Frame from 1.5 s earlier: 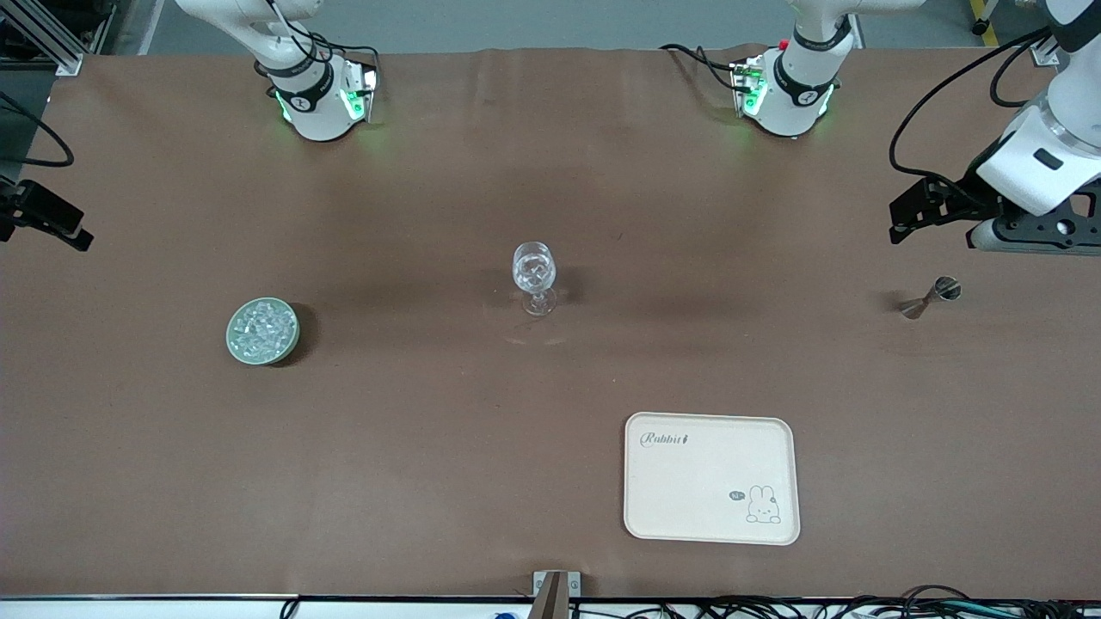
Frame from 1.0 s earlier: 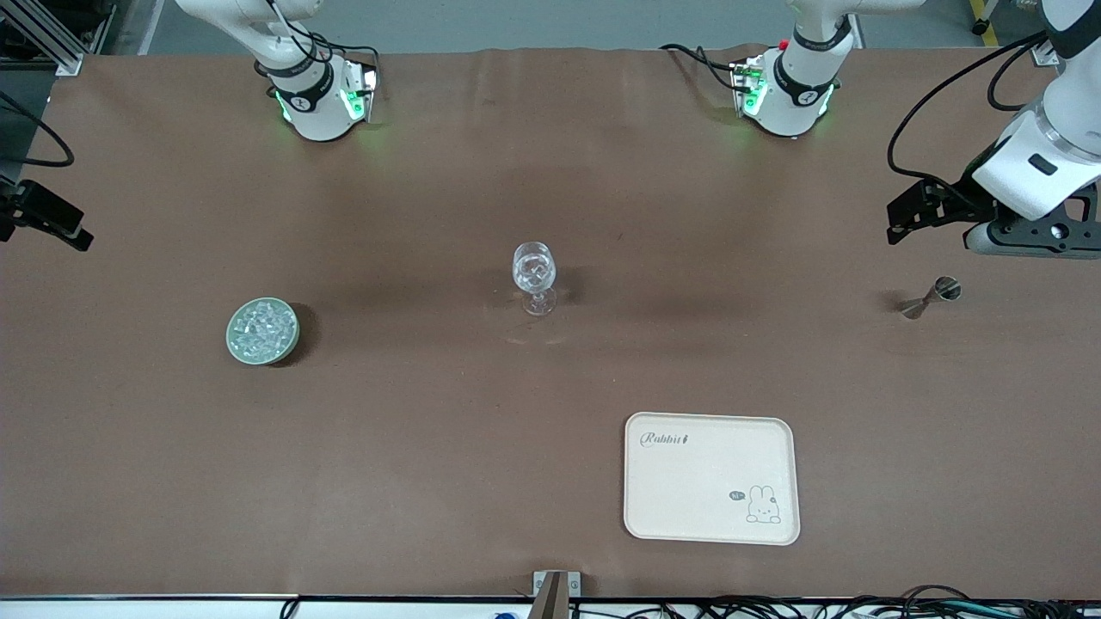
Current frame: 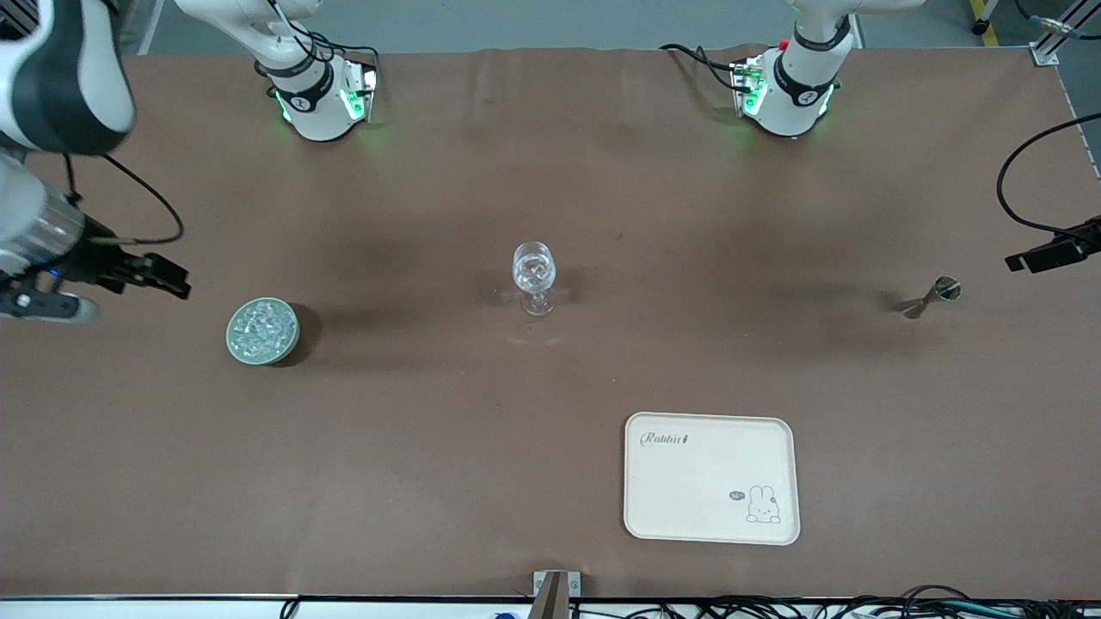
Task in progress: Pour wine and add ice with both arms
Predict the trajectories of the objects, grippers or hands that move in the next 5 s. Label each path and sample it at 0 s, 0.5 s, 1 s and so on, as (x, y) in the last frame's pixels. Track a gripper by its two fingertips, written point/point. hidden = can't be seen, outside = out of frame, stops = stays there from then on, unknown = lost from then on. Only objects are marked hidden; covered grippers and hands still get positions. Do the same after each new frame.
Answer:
robot's left gripper: (1012, 265)/(1056, 240) (1030, 279)/(1045, 242) (998, 301)/(999, 262) (978, 316)/(970, 274) (961, 320)/(949, 279) (942, 324)/(932, 282) (932, 322)/(923, 282) (926, 316)/(920, 288) (923, 304)/(921, 295) stops
robot's right gripper: (125, 288)/(185, 294) (204, 334)/(253, 337) (229, 342)/(275, 343) (241, 338)/(280, 338) (243, 337)/(274, 336) (253, 333)/(266, 333) (247, 330)/(260, 329) (208, 341)/(223, 340) (135, 328)/(153, 330) (57, 285)/(78, 287) (58, 263)/(80, 265)

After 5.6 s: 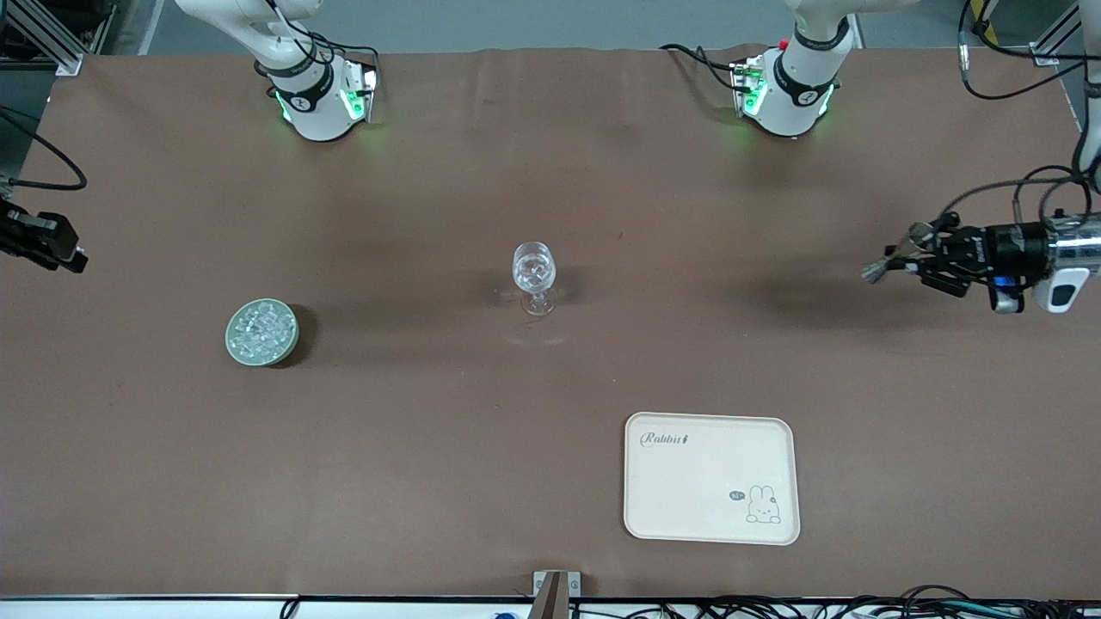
metal jigger: (898, 254) (805, 251) (738, 258) (671, 264) (622, 269) (597, 274) (573, 279) stops
robot's left gripper: (888, 265)/(887, 254) (798, 258)/(800, 246) (720, 258)/(723, 246) (664, 274)/(667, 262) (612, 279)/(615, 267) (590, 290)/(592, 279) (579, 295)/(581, 283) (565, 292)/(567, 281) stops

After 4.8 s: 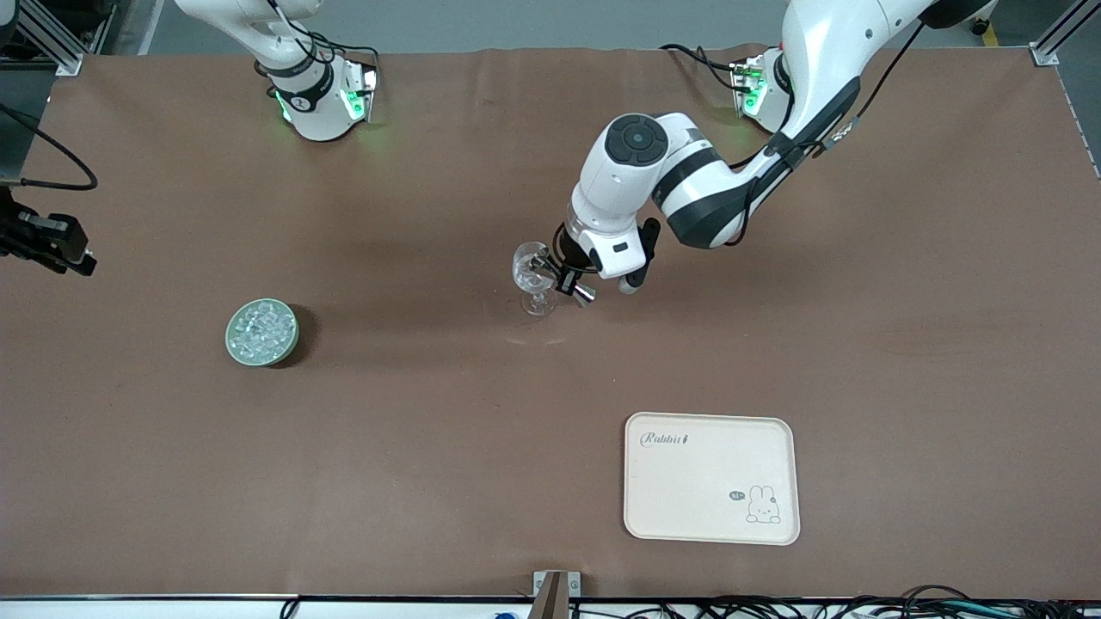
metal jigger: (566, 280) (568, 280) (568, 277) (594, 278) (625, 280) (657, 282) (763, 302) (847, 325) (875, 322) (883, 325) (886, 330)
robot's left gripper: (561, 288)/(565, 279) (565, 289)/(570, 280) (566, 286)/(570, 277) (563, 283)/(566, 274) (569, 285)/(572, 275) (642, 295)/(645, 283) (767, 315)/(768, 303) (841, 333)/(839, 321) (870, 331)/(867, 321) (876, 334)/(872, 325) (881, 336)/(877, 327)
robot's right gripper: (68, 267)/(90, 268) (68, 267)/(89, 268) (68, 267)/(90, 268) (68, 267)/(90, 269) (69, 267)/(90, 269) (141, 264)/(161, 266) (362, 260)/(380, 264) (484, 263)/(500, 268) (509, 269)/(524, 274) (517, 263)/(532, 268) (518, 261)/(532, 265)

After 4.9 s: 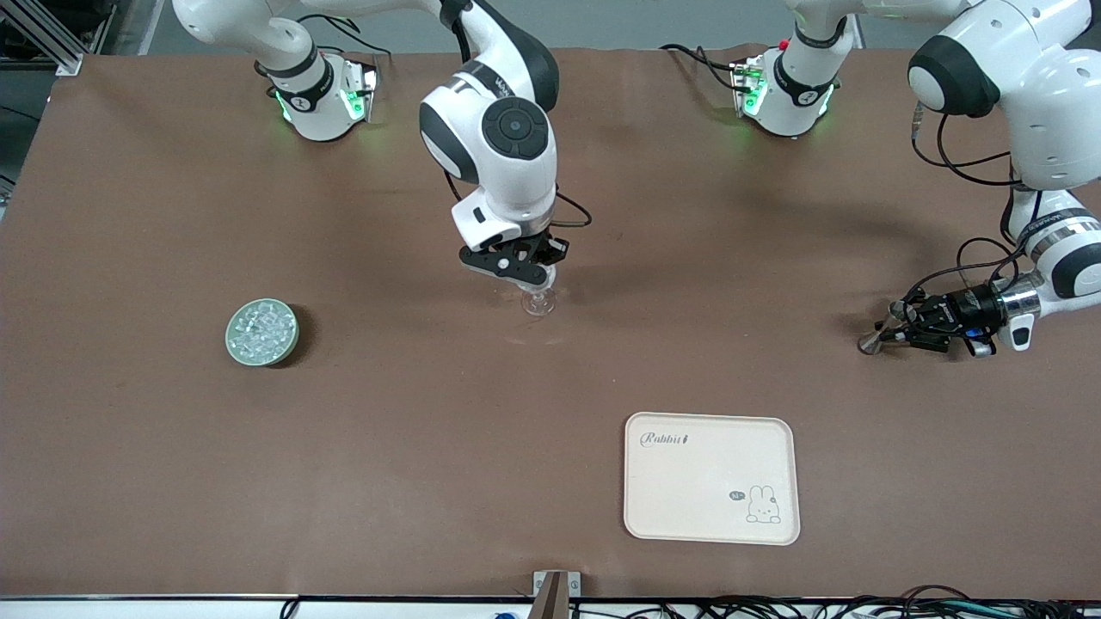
robot's left gripper: (881, 336)/(877, 328) (892, 346)/(882, 323) (930, 356)/(910, 316) (983, 357)/(970, 318) (1028, 353)/(1026, 315) (1004, 317)/(1045, 295) (933, 256)/(994, 245) (868, 213)/(935, 210) (879, 219)/(946, 221) (883, 241)/(953, 243) (886, 242)/(954, 245)
robot's right gripper: (518, 260)/(532, 264) (516, 263)/(531, 267) (515, 265)/(530, 269) (505, 263)/(538, 273) (473, 264)/(525, 282) (289, 271)/(348, 297) (91, 252)/(161, 274) outside/(61, 239) outside/(75, 247) stops

